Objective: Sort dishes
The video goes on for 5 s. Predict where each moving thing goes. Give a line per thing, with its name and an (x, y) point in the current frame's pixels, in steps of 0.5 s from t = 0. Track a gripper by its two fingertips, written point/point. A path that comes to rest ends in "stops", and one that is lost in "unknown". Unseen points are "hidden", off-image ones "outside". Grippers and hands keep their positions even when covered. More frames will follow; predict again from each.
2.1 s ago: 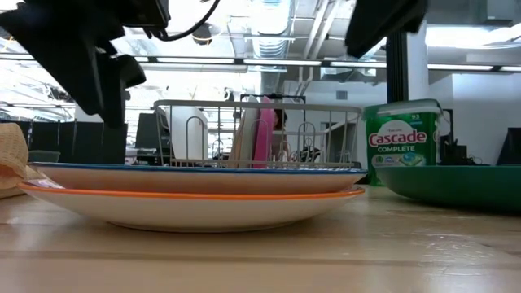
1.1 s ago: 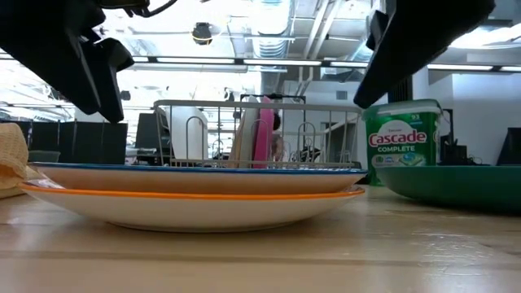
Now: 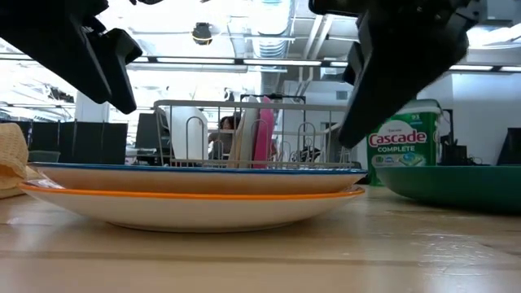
blue striped plate: (198, 179) (197, 173) (194, 167) (185, 177) (181, 174) (182, 165) (184, 154) (188, 145) (199, 142) hidden hidden
orange patterned plate: (193, 206) (193, 206) (193, 206) (193, 206) (193, 206) (197, 206) (202, 206) (208, 206) (221, 205) stops
robot's left gripper: (127, 109)/(103, 100) (116, 106)/(87, 96) (118, 106)/(89, 96) (136, 107)/(125, 99) (124, 124)/(124, 121) (125, 124)/(128, 120) (118, 134)/(128, 126) (149, 123)/(155, 107) (163, 109)/(164, 107) (178, 20)/(178, 20) outside
robot's right gripper: (344, 139)/(344, 139) (341, 154)/(341, 154) (341, 180)/(341, 180) (330, 177)/(330, 177) (325, 176)/(325, 176) (320, 204)/(320, 204) (316, 204)/(316, 204) (318, 206)/(318, 206) (319, 196)/(319, 196) (347, 22)/(346, 25) outside

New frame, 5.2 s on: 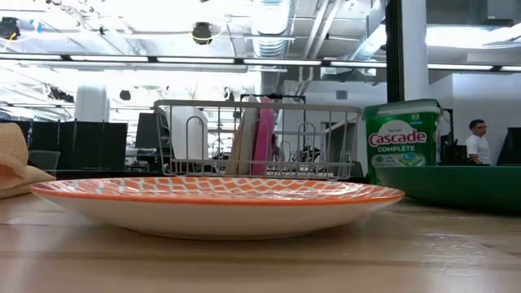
robot's right gripper: outside outside outside outside (368, 2)/(368, 2) outside outside outside outside/(367, 1) outside outside

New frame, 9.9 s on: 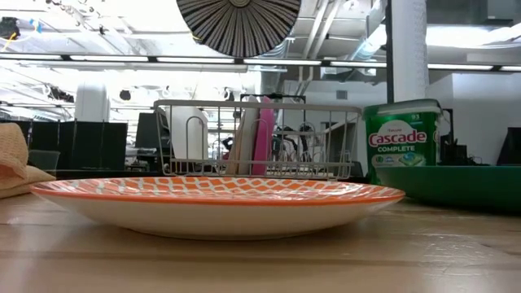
blue striped plate: (239, 0) hidden hidden hidden (281, 0) (288, 6) (295, 8) (297, 4) (300, 0) (302, 0) (305, 0)

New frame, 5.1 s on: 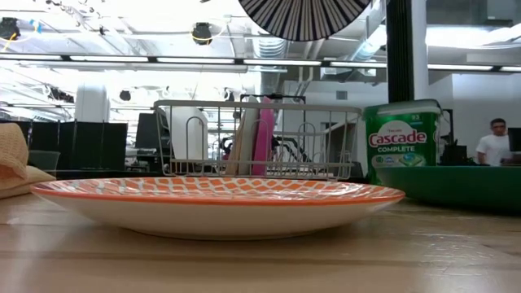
blue striped plate: (305, 0) (320, 0) (334, 0) (348, 0) (329, 0) (309, 0) (293, 0) hidden hidden hidden hidden
robot's left gripper: outside outside outside outside outside outside/(263, 17) outside outside outside/(258, 9) outside outside

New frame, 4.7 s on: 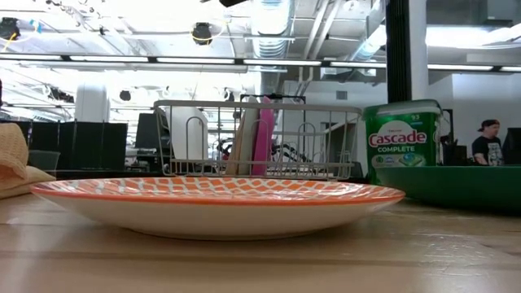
blue striped plate: hidden hidden (285, 0) (275, 0) (275, 4) (280, 9) (290, 14) (298, 23) (304, 42) (300, 61) (293, 75)
robot's left gripper: outside outside outside outside outside outside outside outside (311, 15)/(311, 15) (305, 29)/(305, 29) (297, 50)/(298, 50)
robot's right gripper: outside outside outside outside/(339, 0) outside outside outside outside outside stops

